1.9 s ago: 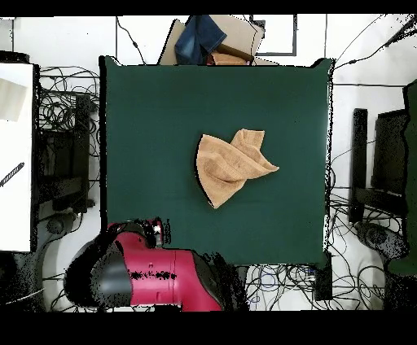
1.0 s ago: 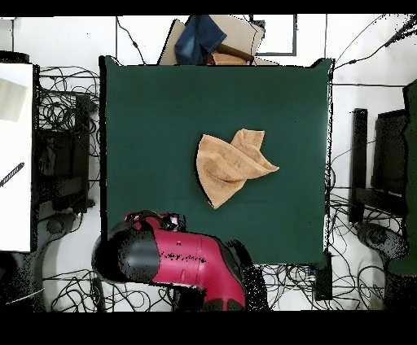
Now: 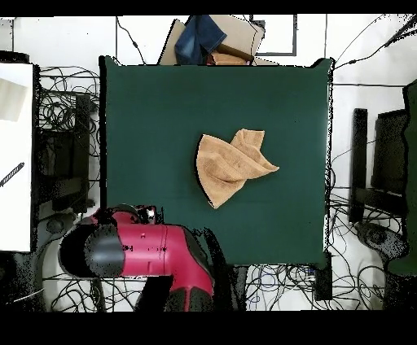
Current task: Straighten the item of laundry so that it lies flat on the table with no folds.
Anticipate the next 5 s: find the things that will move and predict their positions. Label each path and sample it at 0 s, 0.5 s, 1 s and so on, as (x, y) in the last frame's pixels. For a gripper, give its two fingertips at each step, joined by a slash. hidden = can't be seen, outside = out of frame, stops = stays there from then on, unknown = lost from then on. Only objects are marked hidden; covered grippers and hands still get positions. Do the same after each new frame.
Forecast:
robot gripper: (126, 214)/(150, 212) (132, 210)/(156, 208) (135, 205)/(158, 203) (151, 193)/(174, 192) (167, 187)/(190, 187) (168, 186)/(192, 186) (167, 184)/(191, 184) (163, 172)/(187, 172) (162, 166)/(185, 165) (158, 168)/(182, 168) (151, 171)/(175, 170)

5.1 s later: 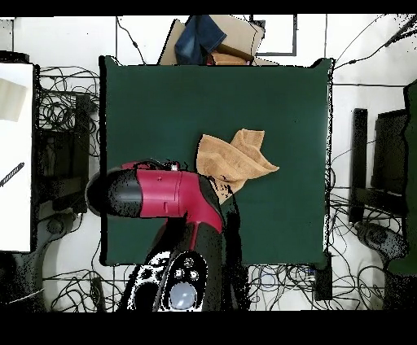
robot gripper: (150, 171)/(173, 171) (152, 170)/(176, 169) (157, 168)/(180, 168) (163, 161)/(186, 162) (170, 170)/(192, 171) (166, 180)/(187, 180) (167, 177)/(188, 178) (170, 174)/(190, 175) (177, 168)/(197, 170) (180, 166)/(199, 168) (179, 166)/(199, 167)

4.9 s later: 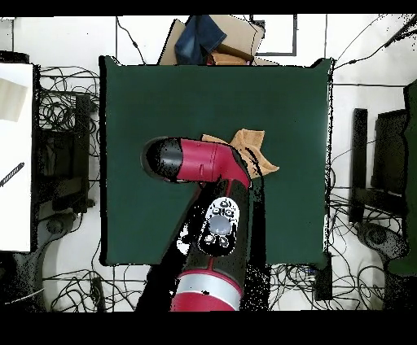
robot gripper: (179, 166)/(199, 167) (180, 165)/(199, 167) (181, 161)/(201, 162) (182, 157)/(202, 158) (181, 159)/(201, 161) (174, 175)/(194, 177) (173, 183)/(192, 185) (175, 160)/(194, 162) (179, 124)/(198, 126) (178, 122)/(196, 125) (174, 140)/(192, 142)

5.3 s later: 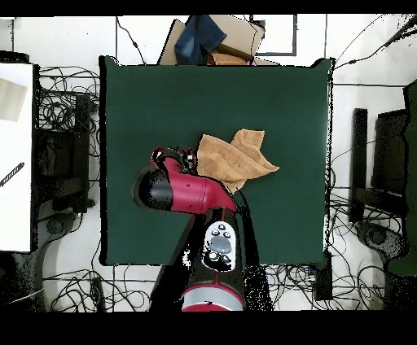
robot gripper: (172, 151)/(190, 153) (160, 158)/(177, 159) (162, 158)/(179, 159) (178, 149)/(195, 153) (171, 148)/(188, 151) (165, 149)/(182, 153) (165, 153)/(182, 157) (166, 158)/(182, 162) (164, 163)/(180, 167) (168, 155)/(184, 159) (176, 148)/(193, 150)

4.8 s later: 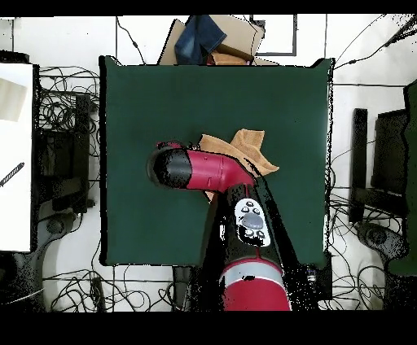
robot gripper: (172, 151)/(189, 153) (181, 143)/(198, 145) (206, 141)/(223, 145) (227, 158)/(244, 163) (220, 160)/(237, 166) (212, 161)/(229, 166) (209, 162)/(225, 167) (208, 164)/(224, 169) (207, 165)/(223, 170) (204, 166)/(220, 171) (198, 164)/(214, 168)

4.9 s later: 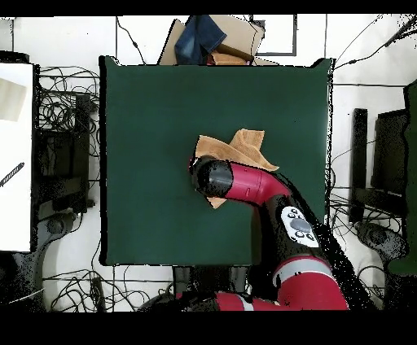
robot gripper: (199, 165)/(215, 169) (194, 160)/(210, 164) (192, 157)/(207, 160) (193, 152)/(208, 155) (194, 149)/(209, 152) (195, 147)/(210, 150) (197, 146)/(212, 149) (197, 145)/(212, 149) (195, 144)/(209, 148) stops

